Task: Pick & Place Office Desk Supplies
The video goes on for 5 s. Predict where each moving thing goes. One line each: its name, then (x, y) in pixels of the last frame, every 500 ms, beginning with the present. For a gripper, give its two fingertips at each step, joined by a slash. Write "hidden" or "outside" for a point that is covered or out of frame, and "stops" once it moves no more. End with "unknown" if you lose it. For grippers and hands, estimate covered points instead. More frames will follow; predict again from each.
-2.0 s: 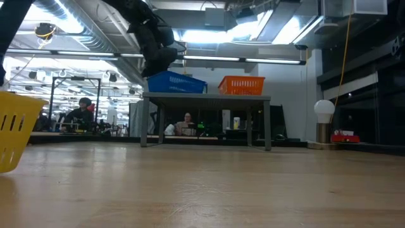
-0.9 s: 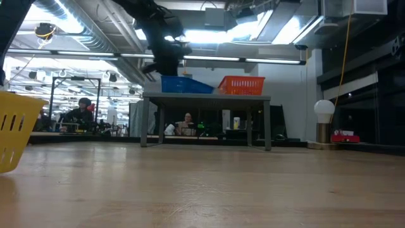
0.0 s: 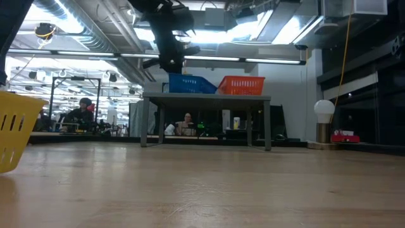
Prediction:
blue plastic basket: (192, 84) (193, 80) (189, 82) (186, 83) (188, 83) (192, 83) (195, 85) (198, 85) (200, 85) stops
robot's left gripper: (177, 84)/(177, 84) (182, 98)/(182, 98) (169, 87)/(169, 87) (171, 85)/(171, 85) (178, 81)/(178, 81) (179, 80)/(180, 80) (183, 86)/(183, 86) (185, 86)/(185, 86) (187, 84)/(188, 84) stops

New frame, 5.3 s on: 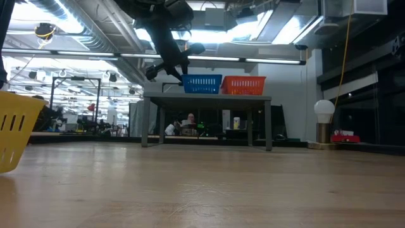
robot's left gripper: (189, 83)/(189, 82) (190, 82)/(191, 82) (186, 82)/(196, 77) (184, 82)/(196, 75) (168, 78)/(180, 75) (170, 86)/(171, 86) (176, 85)/(176, 85) (182, 84)/(182, 83) (182, 84)/(183, 84) (186, 82)/(187, 82) (167, 90)/(167, 90)

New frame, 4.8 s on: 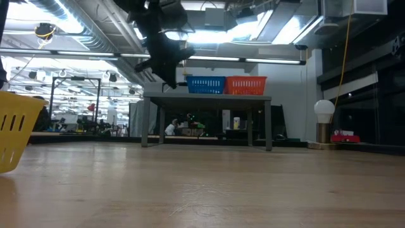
yellow plastic basket: (11, 130) (11, 130) (11, 130) (11, 130) (7, 130) (5, 130) (5, 130) (6, 130) (19, 114) (62, 52) (105, 56)
robot's left gripper: (177, 87)/(177, 86) (166, 92)/(166, 92) (144, 102)/(148, 100) (58, 114)/(45, 111) (51, 93)/(24, 86) outside outside outside outside (76, 72)/(76, 72) (128, 61)/(128, 61)

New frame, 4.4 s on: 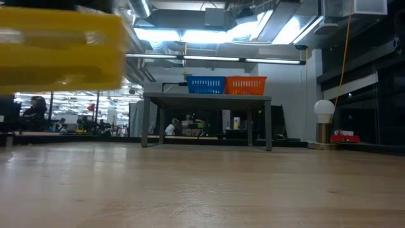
yellow plastic basket: (54, 51) (96, 55) (139, 59) (152, 73) (158, 79) (164, 80) (165, 82) (167, 84) (172, 84) stops
robot's left gripper: (48, 79)/(48, 79) (125, 63)/(125, 63) (129, 66)/(129, 66) (144, 83)/(145, 83) (150, 84)/(150, 84) (154, 92)/(154, 92) (155, 93)/(155, 93) (157, 92)/(163, 89) (160, 90)/(170, 83) (156, 91)/(167, 85) (147, 69)/(157, 63)

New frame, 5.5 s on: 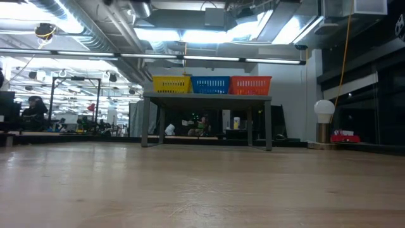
robot's left gripper: (152, 2)/outside outside outside (86, 49)/(76, 38) (84, 68)/(75, 60) (75, 64)/(60, 57) (6, 9)/outside outside outside outside outside

